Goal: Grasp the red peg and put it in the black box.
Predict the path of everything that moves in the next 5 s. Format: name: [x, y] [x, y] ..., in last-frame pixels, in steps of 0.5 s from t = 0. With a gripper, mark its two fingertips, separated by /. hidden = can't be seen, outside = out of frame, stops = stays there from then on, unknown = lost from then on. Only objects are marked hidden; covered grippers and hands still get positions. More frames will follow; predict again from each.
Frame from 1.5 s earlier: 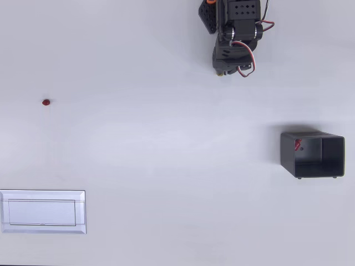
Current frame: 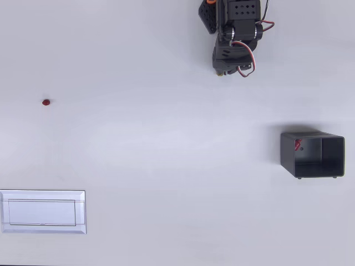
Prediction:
black robot gripper: [220, 75]/[225, 74] [189, 75]/[194, 76] [158, 76]/[162, 79] [127, 77]/[131, 81] [99, 82]/[103, 88] [83, 85]/[91, 101] [71, 91]/[79, 109] [65, 92]/[74, 112] [56, 93]/[66, 114] [47, 95]/[57, 115] [43, 96]/[54, 117]

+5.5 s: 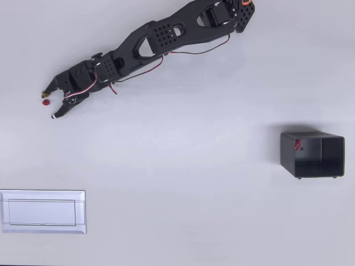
red peg: [46, 103] [46, 103] [46, 103] [46, 102] [62, 107] [103, 121] [165, 135] [258, 149] [305, 156] [316, 163] [304, 152]
black robot gripper: [43, 97]/[53, 117] [43, 97]/[51, 115] [43, 98]/[48, 111] [43, 97]/[47, 106] [60, 103]/[64, 111] [100, 117]/[107, 125] [161, 133]/[170, 137] [252, 150]/[265, 147] [298, 157]/[311, 152] [310, 165]/[323, 159] [308, 166]/[329, 156]

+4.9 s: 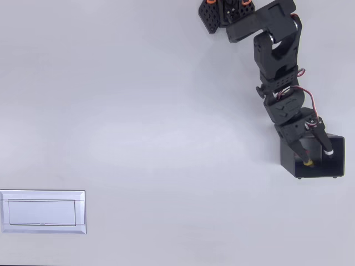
black robot gripper: [310, 165]/[329, 154] [302, 171]/[328, 163] [254, 142]/[262, 140] [224, 94]/[230, 94] [219, 77]/[224, 76] stops

